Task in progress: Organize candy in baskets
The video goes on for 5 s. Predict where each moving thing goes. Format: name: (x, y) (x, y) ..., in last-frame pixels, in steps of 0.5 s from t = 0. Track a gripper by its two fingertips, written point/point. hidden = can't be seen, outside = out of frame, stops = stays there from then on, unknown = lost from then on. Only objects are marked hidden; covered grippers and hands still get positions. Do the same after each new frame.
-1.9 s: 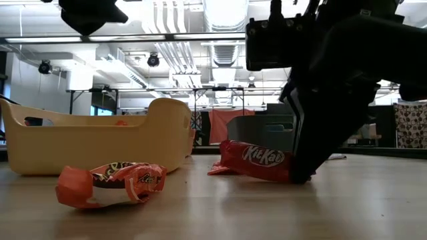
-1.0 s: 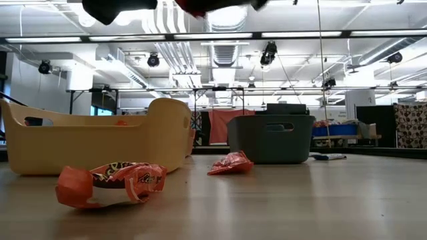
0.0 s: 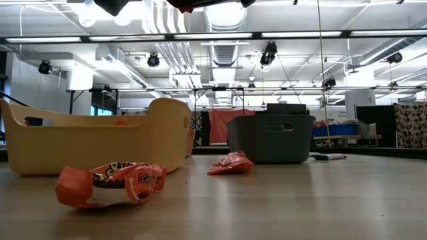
red KitKat packet: (189, 3) (179, 16) (167, 55) hidden hidden hidden hidden hidden hidden hidden hidden
robot's left gripper: outside outside (165, 71)/(166, 71) (161, 97)/(162, 97) (162, 104)/(163, 105) (161, 105)/(164, 105) (162, 92)/(165, 91) (165, 54)/(165, 49) (160, 39)/(160, 34) (161, 43)/(161, 37) (163, 42)/(162, 36)
robot's right gripper: (180, 6)/(181, 6) (189, 2)/(196, 9) (237, 27)/(244, 32) (238, 33)/(245, 38) (263, 53)/(270, 56) (293, 66)/(298, 67) (325, 99)/(330, 98) (348, 135)/(340, 133) (336, 146)/(328, 142) (338, 155)/(330, 150) (338, 161)/(332, 158)

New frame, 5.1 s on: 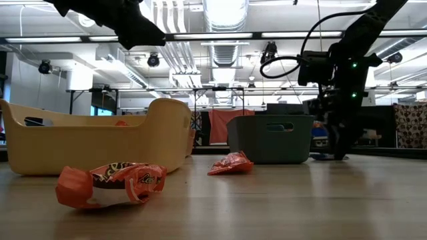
robot's left gripper: (163, 42)/(162, 36) (165, 47)/(165, 42) (169, 46)/(169, 40) (169, 46)/(169, 40) (168, 46)/(168, 40) (168, 46)/(168, 40) (168, 47)/(168, 41) (168, 49)/(168, 43) stops
robot's right gripper: (338, 161)/(334, 158) (339, 154)/(339, 154) (323, 125)/(323, 125) (326, 143)/(326, 143) (336, 157)/(337, 157) (346, 158)/(346, 158) (332, 138)/(332, 138) (332, 134)/(332, 134) (331, 140)/(335, 141) (327, 158)/(339, 157) (334, 166)/(341, 165)

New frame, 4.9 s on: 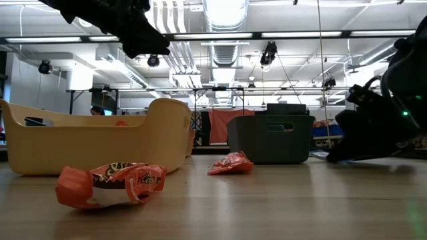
blue and white snack bar: (332, 158) (328, 158) (324, 141) (308, 101) (287, 84) hidden hidden hidden hidden hidden hidden
robot's left gripper: (167, 51)/(167, 45) (167, 51)/(167, 45) (167, 52)/(167, 46) (167, 52)/(167, 46) (171, 44)/(171, 37) (174, 31)/(173, 22) (175, 30)/(173, 20) (183, 35)/(181, 24) (182, 25)/(179, 12) (177, 8)/outside outside
robot's right gripper: (332, 166)/(342, 165) (334, 161)/(336, 162) (328, 141)/(329, 141) (318, 98)/(318, 98) (294, 79)/(295, 79) (275, 99)/(275, 99) (271, 98)/(278, 100) (267, 84)/(275, 91) (327, 67)/(332, 80) outside outside

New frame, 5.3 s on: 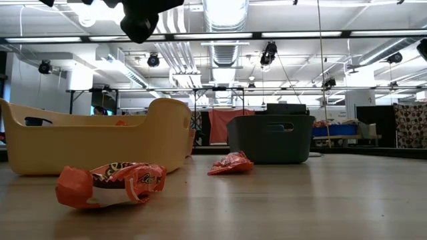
red candy packet: hidden hidden hidden (287, 44) (254, 34) (253, 36) (253, 36) (214, 63) (175, 90) hidden hidden
robot's left gripper: outside (182, 5)/outside (199, 5)/outside outside (234, 14)/outside (241, 24)/(243, 9) (245, 16)/(246, 14) (225, 36)/(225, 36) (179, 74)/(179, 74) (167, 103)/(168, 103) (167, 111)/(170, 111)
robot's right gripper: outside outside (420, 75)/(419, 76) (279, 44)/(279, 44) (253, 36)/(253, 36) (251, 36)/(251, 36) (251, 36)/(252, 36) (255, 28)/(261, 30) (255, 30)/(261, 32) (255, 31)/(261, 33) (257, 43)/(263, 46)

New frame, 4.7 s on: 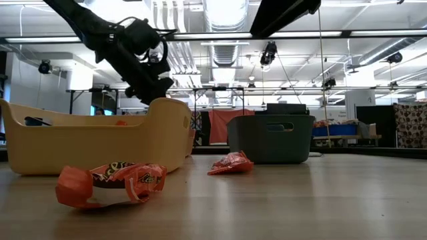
robot's left gripper: (167, 110)/(169, 110) (166, 109)/(170, 110) (175, 101)/(178, 99) (171, 49)/(170, 42) (152, 4)/outside outside outside (145, 5)/outside stops
robot's right gripper: (256, 35)/(262, 38) (261, 51)/(268, 52) (281, 80)/(285, 78) (288, 104)/(286, 106) (306, 134)/(305, 135) (306, 140)/(305, 138) (313, 149)/(311, 145) (314, 154)/(313, 151) (315, 158)/(314, 157) (316, 149)/(316, 149) (307, 126)/(307, 126)

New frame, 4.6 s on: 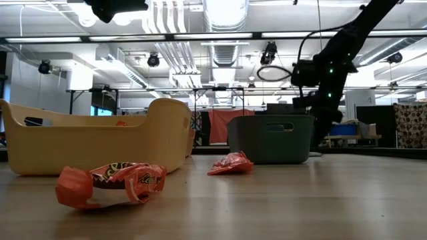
silvery white snack bar: (310, 155) (310, 155) (310, 155) (310, 155) (318, 155) (326, 155) (334, 155) (327, 157) stops
robot's left gripper: (145, 6)/outside (145, 6)/(144, 1) (144, 9)/(143, 4) (144, 9)/(143, 4) (144, 9)/(143, 4) (146, 12)/(144, 7) stops
robot's right gripper: (315, 144)/(315, 144) (304, 127)/(304, 127) (312, 146)/(312, 146) (316, 152)/(316, 152) (343, 145)/(343, 145) (347, 130)/(347, 130) (349, 150)/(349, 150) (344, 152)/(344, 152) (339, 147)/(339, 147) (342, 151)/(342, 151) (342, 152)/(342, 152)

